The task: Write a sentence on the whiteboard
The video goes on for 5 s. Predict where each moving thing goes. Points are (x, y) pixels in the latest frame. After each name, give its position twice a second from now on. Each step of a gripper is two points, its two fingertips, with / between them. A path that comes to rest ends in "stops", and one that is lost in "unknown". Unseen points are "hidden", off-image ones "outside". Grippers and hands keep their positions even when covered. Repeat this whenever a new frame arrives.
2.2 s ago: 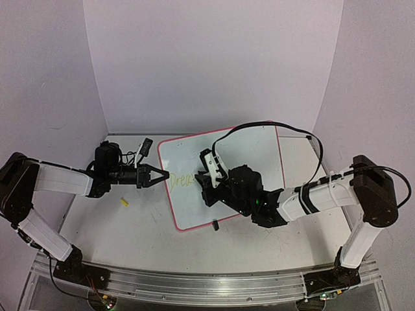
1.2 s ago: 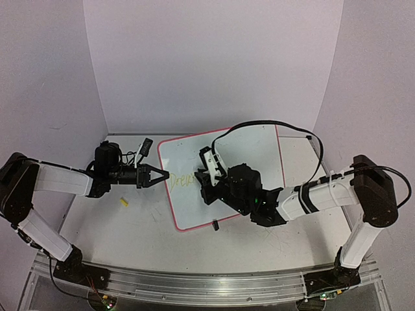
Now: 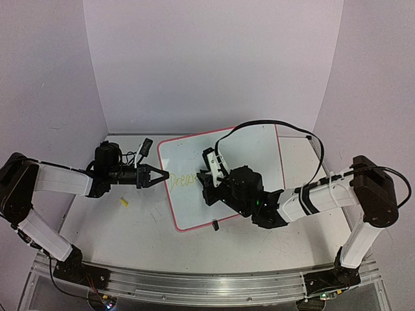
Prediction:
yellow marker: (203, 178) (203, 177) (203, 175) (203, 173) (205, 175) (206, 177) (209, 170) (210, 169) (209, 172) stops
right gripper: (199, 173)/(197, 176) (199, 171)/(197, 174) (199, 170)/(197, 172) (199, 168)/(197, 171) (201, 170)/(199, 172) (202, 172)/(201, 174) (206, 164)/(204, 167) (206, 164)/(204, 166) (205, 167)/(203, 169) stops

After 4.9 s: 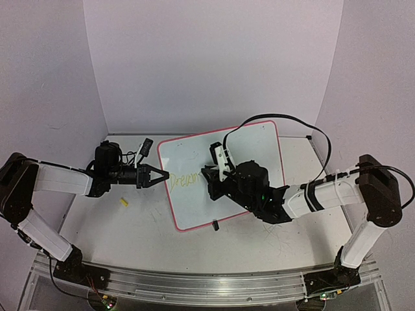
yellow marker: (207, 173) (209, 177) (209, 179) (207, 182) (209, 182) (213, 180) (214, 180) (213, 176) stops
right gripper: (203, 168)/(201, 170) (205, 171)/(203, 174) (206, 173)/(204, 176) (203, 177)/(201, 179) (205, 176)/(203, 179) (209, 175)/(207, 177) (210, 174)/(208, 177) (209, 170)/(207, 173) stops

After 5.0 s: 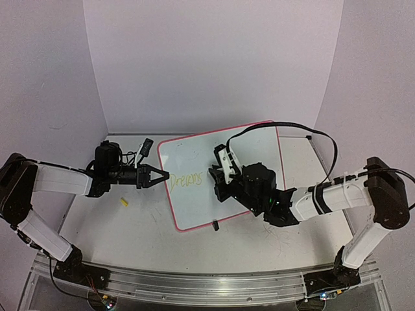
yellow marker: (214, 173) (214, 172) (215, 170) (216, 174) (215, 178) (218, 173) (218, 170) (219, 174) (220, 174) (222, 172) (228, 172)
right gripper: (210, 168)/(208, 170) (211, 167)/(209, 169) (211, 165)/(209, 168) (213, 169)/(211, 172) (212, 172)/(210, 175) (215, 168)/(213, 170) (215, 165)/(213, 167) (216, 169)/(214, 172) (217, 169)/(215, 172) (219, 167)/(218, 170) (225, 167)/(223, 170)

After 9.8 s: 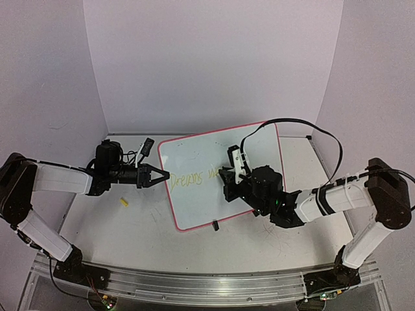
yellow marker: (224, 174) (226, 173) (227, 169) (229, 167) (234, 167) (231, 167) (230, 167) (230, 170) (230, 173) (230, 168) (235, 166)
right gripper: (220, 169)/(219, 172) (224, 168)/(222, 170) (224, 164)/(222, 167) (226, 162)/(224, 164) (231, 162)/(229, 165) (228, 162)/(226, 164) (227, 161)/(225, 164) (227, 164)/(225, 167) (227, 168)/(225, 171) (227, 163)/(226, 165) (232, 160)/(231, 163)

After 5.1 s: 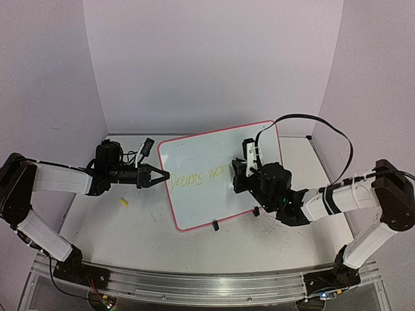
yellow marker: (236, 165) (237, 162) (235, 162) (233, 163) (234, 171) (236, 168) (233, 163) (231, 163) (246, 160) (244, 159) (241, 158)
right gripper: (234, 160)/(232, 163) (234, 157)/(232, 160) (233, 157)/(231, 159) (231, 157)/(230, 160) (232, 166)/(230, 168) (234, 162)/(232, 165) (231, 158)/(229, 161) (230, 157)/(228, 160) (244, 154)/(243, 157) (242, 154)/(240, 156) (239, 153)/(237, 156)

